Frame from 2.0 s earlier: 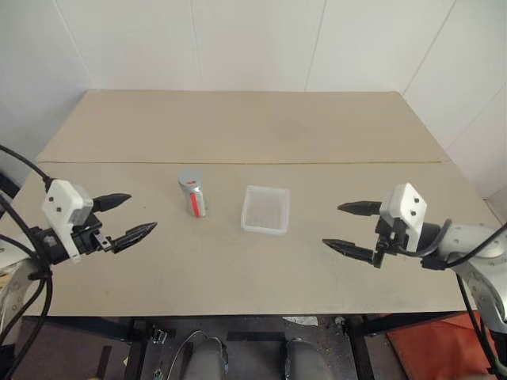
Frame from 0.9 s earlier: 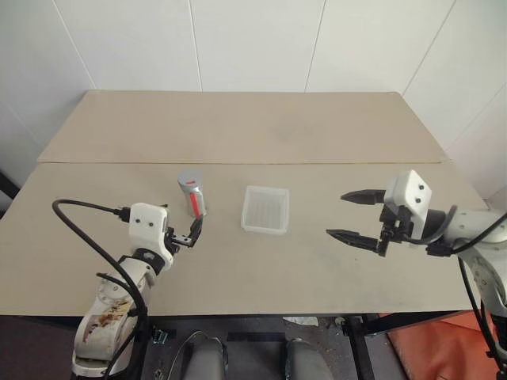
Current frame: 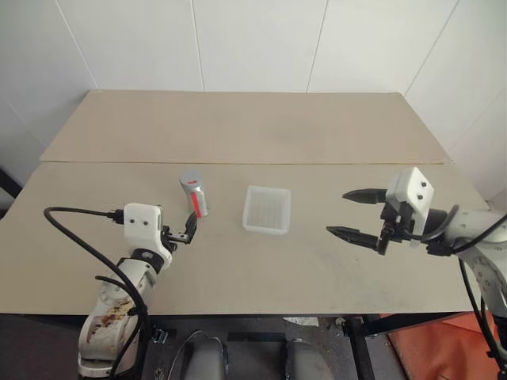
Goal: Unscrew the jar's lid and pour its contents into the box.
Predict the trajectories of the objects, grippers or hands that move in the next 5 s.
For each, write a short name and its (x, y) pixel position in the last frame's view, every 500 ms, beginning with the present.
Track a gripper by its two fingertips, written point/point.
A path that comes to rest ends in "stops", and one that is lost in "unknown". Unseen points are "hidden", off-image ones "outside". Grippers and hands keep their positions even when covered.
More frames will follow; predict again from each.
silver jar with red stripe: (194, 196) (194, 196) (194, 196) (194, 196) (194, 196) (194, 196) (201, 192) (170, 169) (212, 175) (242, 177) (248, 176)
gray lid with red mark: (191, 178) (191, 178) (191, 178) (191, 178) (191, 178) (191, 178) (198, 174) (164, 142) (210, 149) (240, 150) (247, 149)
left gripper: (159, 206)/(196, 211) (181, 201)/(220, 203) (177, 201)/(215, 200) (181, 193)/(220, 192) (182, 188)/(221, 187) (182, 182)/(221, 182) (189, 180)/(213, 179) (171, 149)/(190, 160) (221, 156)/(231, 175) (252, 159)/(260, 178) (258, 158)/(266, 177)
right gripper: (342, 196)/(326, 228) (352, 197)/(334, 229) (350, 204)/(338, 239) (350, 203)/(339, 238) (350, 204)/(339, 239) (350, 204)/(340, 240) (352, 203)/(341, 240) (327, 184)/(314, 220) (278, 133)/(258, 167) (255, 121)/(232, 151) (246, 130)/(223, 158)

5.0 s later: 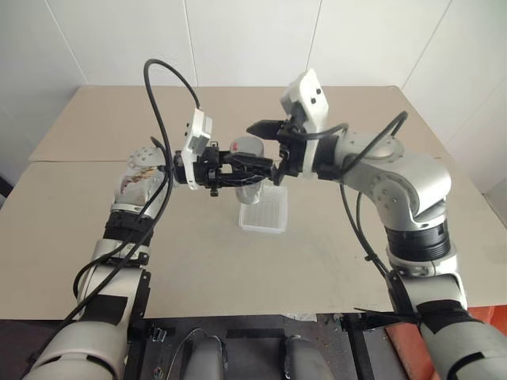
silver jar with red stripe: (248, 176) (247, 178) (250, 188) (247, 203) (235, 183) (242, 176) (244, 176) (243, 175) (242, 174) (238, 176) (233, 177)
gray lid with red mark: (247, 149) (246, 151) (249, 161) (243, 175) (233, 158) (241, 151) (243, 150) (241, 149) (240, 148) (236, 149) (230, 150)
left gripper: (258, 158)/(266, 177) (257, 160)/(265, 180) (261, 169)/(268, 192) (257, 183)/(263, 207) (246, 164)/(253, 186) (251, 159)/(259, 178) (252, 159)/(260, 179) (251, 158)/(260, 178) (251, 158)/(259, 177) (247, 158)/(255, 177) (242, 159)/(250, 178)
right gripper: (246, 130)/(223, 158) (238, 134)/(222, 156) (233, 143)/(231, 171) (216, 160)/(227, 188) (264, 131)/(257, 170) (248, 129)/(227, 163) (237, 125)/(215, 156) (234, 123)/(213, 156) (231, 122)/(212, 155) (239, 122)/(220, 152) (254, 118)/(238, 146)

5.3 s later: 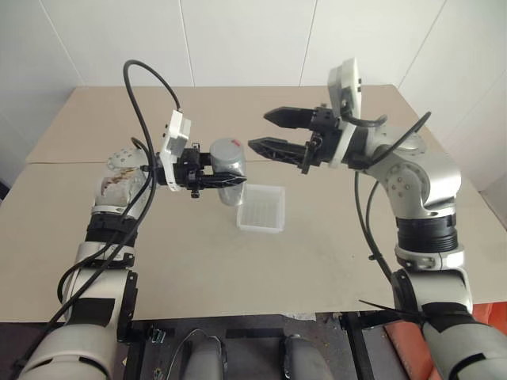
silver jar with red stripe: (230, 177) (236, 177) (235, 177) (234, 178) (234, 179) (234, 179) (234, 180) (234, 179) (234, 180) (235, 191) (238, 171)
gray lid with red mark: (227, 150) (233, 150) (232, 150) (231, 151) (231, 152) (231, 153) (232, 153) (231, 152) (232, 152) (271, 123) (303, 169)
left gripper: (239, 159)/(247, 178) (245, 159)/(253, 178) (244, 160)/(252, 179) (244, 161)/(252, 180) (244, 162)/(251, 182) (244, 162)/(252, 183) (245, 162)/(253, 183) (244, 162)/(252, 182) (245, 162)/(253, 184) (245, 175)/(252, 196) (244, 163)/(253, 165)
right gripper: (263, 116)/(248, 142) (220, 122)/(203, 154) (223, 127)/(206, 159) (237, 128)/(221, 160) (253, 129)/(237, 162) (246, 129)/(229, 163) (229, 131)/(210, 164) (226, 136)/(210, 164) (224, 139)/(212, 163) (262, 112)/(250, 131) (293, 151)/(279, 172)

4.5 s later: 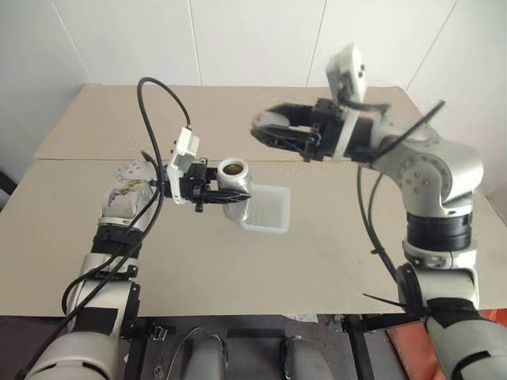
silver jar with red stripe: (235, 191) (238, 171) (241, 150) (247, 131) (238, 125) (228, 134) (228, 144) (258, 160) (276, 168) (253, 162) (214, 162)
gray lid with red mark: (271, 123) (303, 169) (336, 214) (343, 224) stops
left gripper: (245, 175)/(252, 196) (244, 163)/(253, 165) (244, 151)/(255, 134) (253, 135)/(265, 125) (235, 121)/(254, 124) (219, 125)/(242, 134) (231, 142)/(244, 133) (268, 160)/(275, 158) (287, 168)/(295, 173) (257, 157)/(270, 160) (205, 150)/(227, 152)
right gripper: (262, 112)/(250, 131) (293, 151)/(279, 172) (323, 191)/(308, 213) (321, 197)/(307, 219) (321, 193)/(305, 215) (321, 190)/(304, 210) (324, 188)/(306, 207) (326, 183)/(309, 203) (327, 180)/(309, 200) (327, 183)/(310, 202) (328, 186)/(310, 206)

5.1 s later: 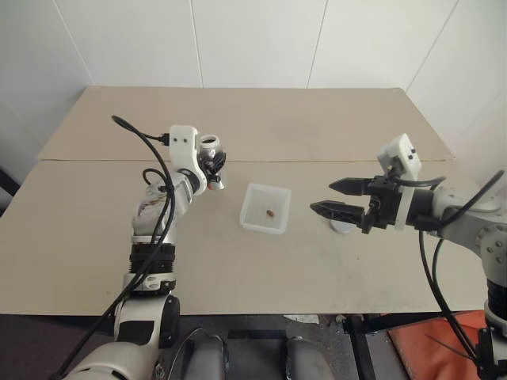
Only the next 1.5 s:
silver jar with red stripe: (212, 163) (213, 180) (210, 187) (209, 188)
left gripper: (203, 150)/(225, 152) (204, 167)/(226, 170) (193, 176)/(219, 186) (181, 188)/(210, 206)
right gripper: (328, 186)/(310, 206) (326, 186)/(307, 206) (322, 190)/(303, 211) (319, 192)/(302, 213)

